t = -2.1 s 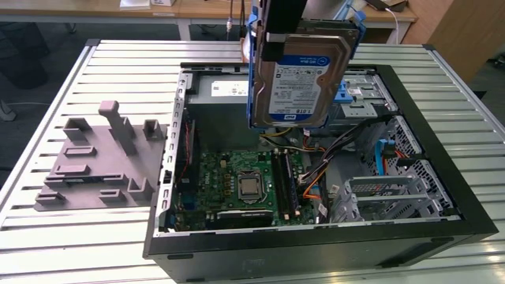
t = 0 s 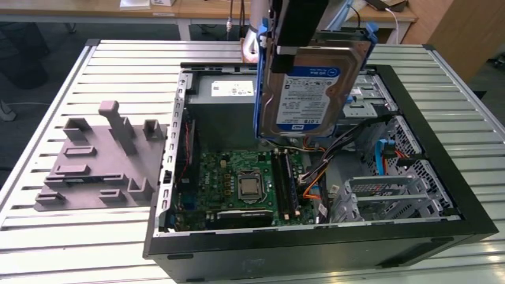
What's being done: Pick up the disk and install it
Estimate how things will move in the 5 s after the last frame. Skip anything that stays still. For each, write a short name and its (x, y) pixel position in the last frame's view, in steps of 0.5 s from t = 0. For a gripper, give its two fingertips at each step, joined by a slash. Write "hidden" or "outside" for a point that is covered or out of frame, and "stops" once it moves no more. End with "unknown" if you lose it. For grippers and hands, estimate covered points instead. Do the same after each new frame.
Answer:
hard disk in blue caddy: (309, 87) (311, 91) (313, 95) (317, 96) (321, 97) (325, 106) (329, 112) (334, 116) (337, 120) (341, 124) (345, 127)
black Robotiq gripper: (281, 72)/(280, 62) (283, 77)/(282, 67) (284, 81)/(283, 72) (289, 83)/(288, 73) (294, 84)/(293, 74) (296, 94)/(296, 84) (301, 100)/(300, 90) (306, 105)/(305, 95) (310, 109)/(309, 99) (315, 114)/(313, 103) (319, 118)/(317, 107)

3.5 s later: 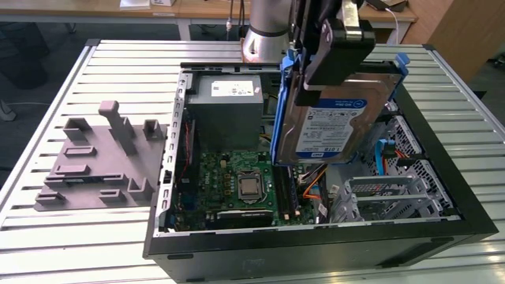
hard disk in blue caddy: (334, 116) (337, 120) (341, 124) (345, 127) (348, 130) (355, 131) (363, 133) (366, 135) (369, 137) (373, 139) (376, 141)
black Robotiq gripper: (306, 105)/(305, 95) (310, 109)/(309, 99) (315, 114)/(313, 103) (319, 118)/(317, 107) (323, 120)/(320, 109) (332, 123)/(329, 112) (341, 125)/(338, 114) (345, 127)/(342, 116) (349, 129)/(346, 118) (353, 132)/(350, 120) (357, 134)/(354, 123)

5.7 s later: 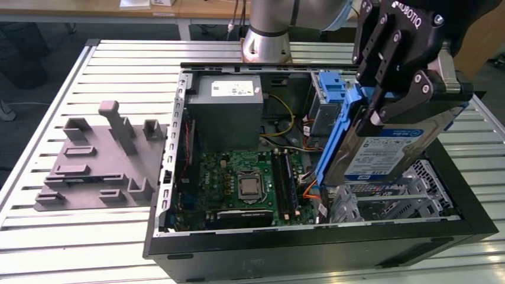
hard disk in blue caddy: (386, 143) (388, 143) (393, 143) (398, 144) (403, 145) (406, 145) (408, 146) (410, 147) stops
black Robotiq gripper: (367, 136)/(364, 125) (369, 136)/(366, 125) (375, 136)/(372, 125) (383, 136)/(380, 125) (388, 138)/(384, 127) (391, 139)/(388, 128) (394, 140)/(390, 129) (397, 141)/(393, 130) stops

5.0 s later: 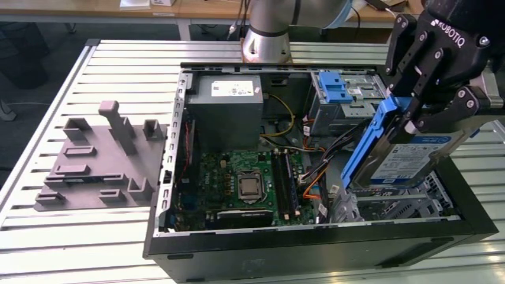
hard disk in blue caddy: (412, 149) (414, 150) (416, 151) (418, 152) (420, 152) (419, 153) (418, 155) (417, 157) (415, 159) (414, 161) (412, 163)
black Robotiq gripper: (399, 143)/(395, 132) (402, 144)/(398, 133) (405, 144)/(402, 133) (408, 145)/(404, 134) (410, 147)/(406, 135) (410, 148)/(406, 137) (408, 150)/(405, 139) (407, 152)/(403, 141) (406, 154)/(402, 143) (404, 156)/(400, 145) (402, 158)/(398, 147)

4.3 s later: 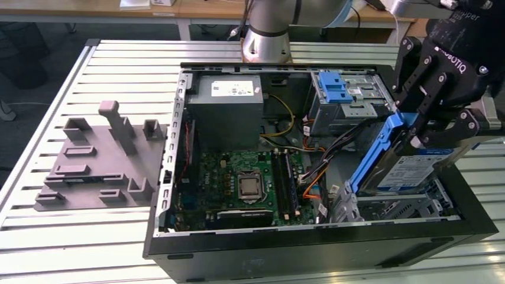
hard disk in blue caddy: (414, 160) (412, 162) (411, 164) (410, 164) (410, 165) (408, 167) (406, 169) (404, 171) (386, 190) (375, 202) (375, 202)
black Robotiq gripper: (405, 155)/(401, 144) (403, 157)/(399, 147) (401, 159)/(397, 149) (401, 159)/(397, 149) (400, 160)/(396, 150) (399, 163)/(395, 153) (397, 165)/(393, 155) (395, 167)/(391, 157) (395, 169)/(389, 155) (392, 171)/(386, 156) (387, 170)/(381, 157)

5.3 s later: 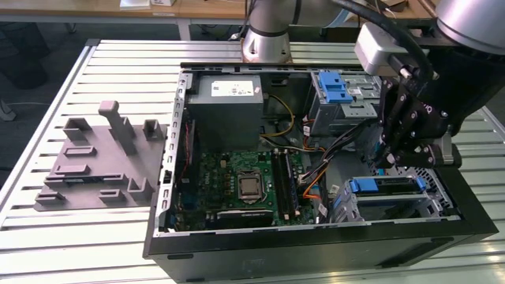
black Robotiq gripper: (383, 168)/(379, 156) (381, 170)/(377, 160) (379, 170)/(376, 162) (379, 170)/(376, 163) (379, 170)/(376, 164) (382, 170)/(379, 164) (385, 170)/(383, 164) (388, 170)/(385, 164) (389, 170)/(387, 164) (392, 170)/(390, 164) (396, 170)/(394, 164)

